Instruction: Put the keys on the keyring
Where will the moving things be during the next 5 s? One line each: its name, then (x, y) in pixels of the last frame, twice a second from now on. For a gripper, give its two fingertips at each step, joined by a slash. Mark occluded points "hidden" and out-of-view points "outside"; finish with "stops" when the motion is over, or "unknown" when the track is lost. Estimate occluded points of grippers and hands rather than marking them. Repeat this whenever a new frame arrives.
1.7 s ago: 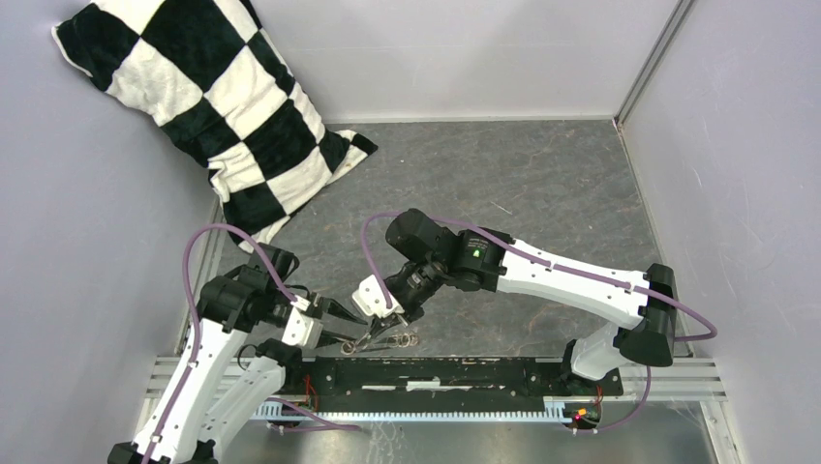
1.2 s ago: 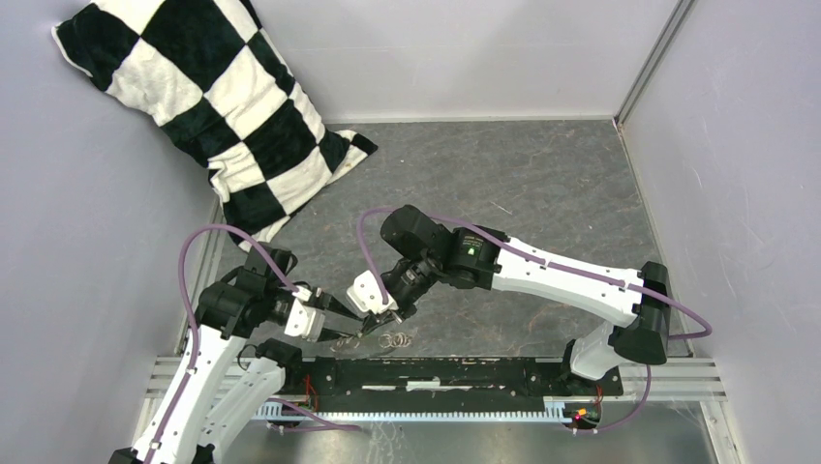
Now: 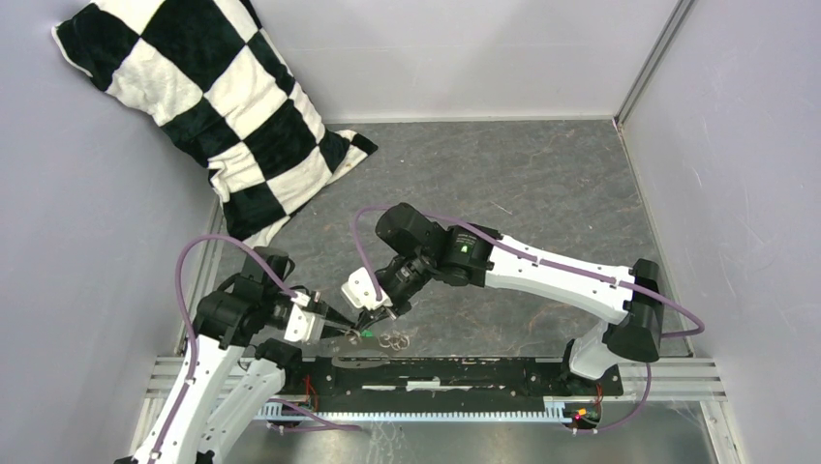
large metal keyring with small rings: (369, 347) (372, 330) (368, 317) (364, 308) (367, 303) (378, 325) (383, 315) (399, 325) (388, 324) (389, 323) (382, 308)
key with green tag: (366, 333) (359, 325) (357, 314) (355, 309) hidden hidden hidden hidden hidden hidden hidden
robot's left gripper: (366, 331)/(366, 333) (362, 319)/(362, 319) (358, 307)/(358, 307) (355, 299)/(355, 299) (355, 296)/(351, 308) (353, 271)/(348, 307) (355, 263)/(355, 305) (362, 260)/(362, 290) (374, 258)/(375, 281) (346, 226)/(356, 262) (361, 303)/(361, 305)
robot's right gripper: (357, 329)/(357, 329) (364, 324)/(364, 324) (362, 313)/(362, 313) (358, 301)/(358, 301) (367, 282)/(367, 282) (375, 301)/(375, 301) (383, 309)/(383, 309) (386, 306)/(386, 306) (386, 325)/(386, 325) (386, 318)/(386, 318) (377, 296)/(377, 296)

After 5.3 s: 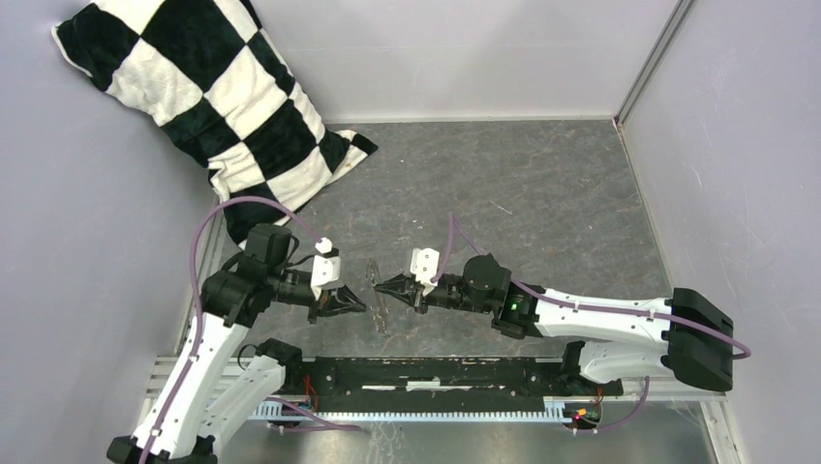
key with green tag: hidden (381, 276) hidden hidden hidden hidden hidden hidden hidden hidden (375, 292)
robot's left gripper: (366, 307)/(366, 307) (371, 284)/(371, 302) (370, 277)/(371, 295) (372, 285)/(371, 301) (370, 281)/(370, 307) (356, 266)/(361, 293) (364, 283)/(363, 307) (367, 280)/(366, 301) (367, 288)/(367, 297) (366, 291)/(366, 291) (367, 289)/(367, 289)

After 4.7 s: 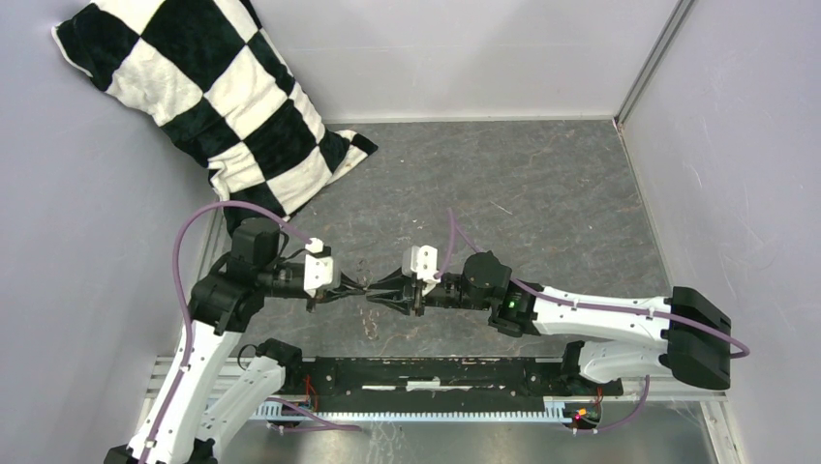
large metal keyring with small rings: (367, 299) (369, 299) (373, 296) (376, 298) (380, 300) (374, 295) (373, 288) (368, 280) (356, 270) (363, 288) (367, 294)
key with green tag: hidden (375, 292) (377, 290) (378, 288) (380, 286) (382, 280) (394, 291) (403, 301) stops
robot's left gripper: (366, 290)/(366, 290) (370, 289)/(370, 289) (372, 286)/(372, 286) (372, 287)/(372, 287) (371, 286)/(371, 286) (371, 287)/(371, 287) (369, 281)/(369, 281) (370, 271)/(370, 271) (351, 256)/(351, 256) (352, 282)/(352, 282) (361, 289)/(361, 289)
robot's right gripper: (367, 295)/(368, 286) (379, 294)/(382, 274) (382, 304)/(386, 278) (378, 298)/(381, 280) (384, 285)/(384, 285) (386, 278)/(386, 278) (431, 309)/(434, 302) (429, 311)/(440, 291) (398, 294)/(403, 281) (397, 303)/(399, 292) (393, 282)/(397, 259)

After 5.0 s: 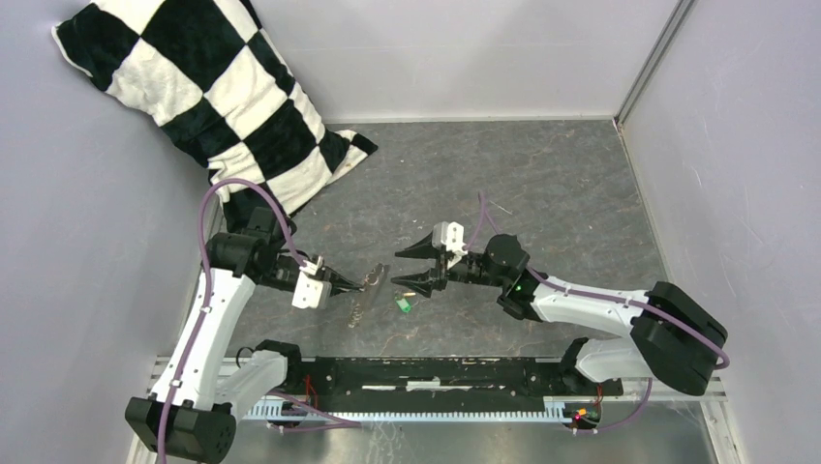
robot's left gripper: (362, 289)/(362, 289) (368, 283)/(368, 283) (366, 291)/(366, 291) (366, 290)/(366, 290) (369, 278)/(369, 278) stops
robot's right gripper: (391, 280)/(394, 256) (382, 273)/(383, 254) (377, 262)/(379, 245) (396, 264)/(399, 242) (378, 305)/(376, 286) (367, 289)/(367, 276) (371, 278)/(371, 272) stops

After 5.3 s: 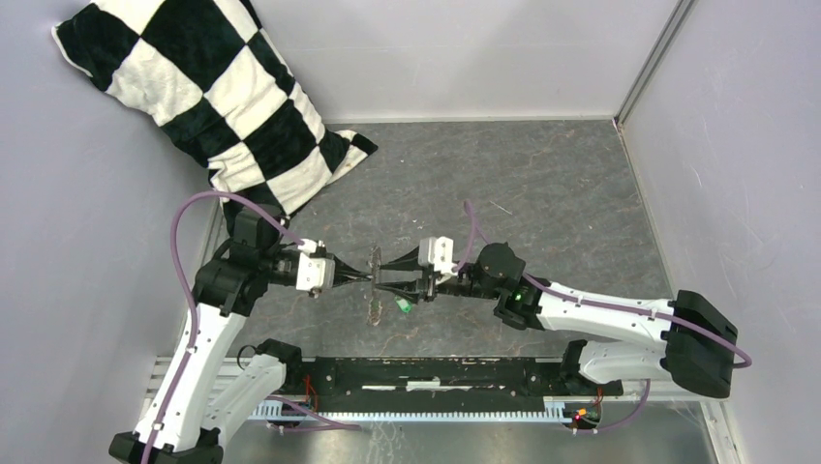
large metal keyring with small rings: (375, 286) (375, 290) (364, 272) (362, 287) (359, 298) (360, 297) (360, 296) (360, 296) (363, 292) (366, 299) (369, 316)
robot's left gripper: (371, 278)/(371, 278) (371, 284)/(371, 284) (364, 268)/(364, 268) (360, 282)/(360, 282) (359, 287)/(359, 287) (358, 289)/(358, 289) (358, 291)/(358, 291) (358, 291)/(358, 291) (358, 289)/(358, 289) (364, 299)/(364, 299) (364, 314)/(364, 314)
robot's right gripper: (376, 283)/(378, 266) (406, 270)/(411, 252) (422, 303)/(426, 290) (399, 298)/(401, 283) (399, 301)/(399, 290) (401, 294)/(402, 283) (400, 296)/(401, 287) (399, 294)/(399, 291) (403, 292)/(403, 292) (403, 291)/(403, 291) (392, 301)/(392, 301)

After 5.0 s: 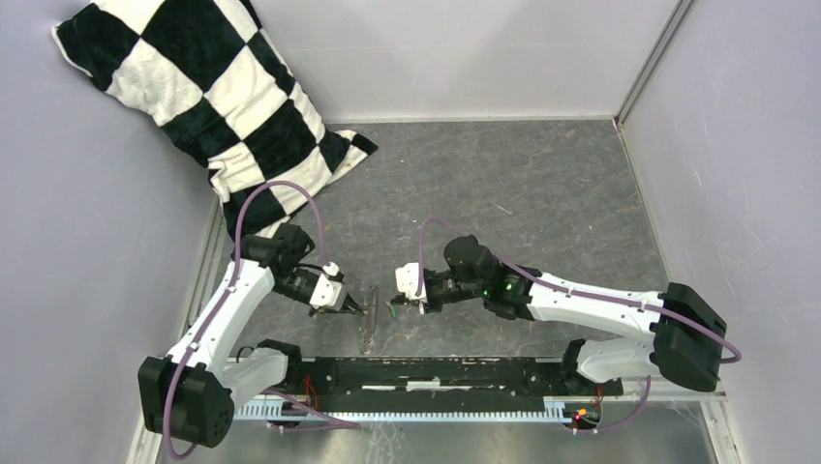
large metal keyring with small rings: (369, 318) (369, 319) (371, 323) (368, 321) (372, 320) (372, 317) (372, 316) (371, 315) (372, 318) (368, 321) (361, 300)
key with green tag: (393, 308) (380, 309) hidden hidden hidden hidden hidden hidden hidden (387, 374) (385, 378)
robot's left gripper: (364, 314)/(364, 314) (366, 313)/(366, 313) (366, 315)/(366, 315) (366, 314)/(366, 314) (367, 313)/(367, 313) (368, 311)/(368, 311) (368, 309)/(368, 309) (368, 309)/(368, 309) (368, 309)/(368, 309) (367, 317)/(367, 317) (359, 293)/(359, 293)
robot's right gripper: (392, 302)/(392, 302) (381, 305)/(381, 305) (379, 309)/(379, 309) (378, 310)/(378, 310) (376, 308)/(376, 308) (376, 309)/(376, 309) (376, 309)/(376, 309) (375, 308)/(375, 308) (373, 309)/(373, 309) (372, 309)/(372, 309) (416, 361)/(412, 337)

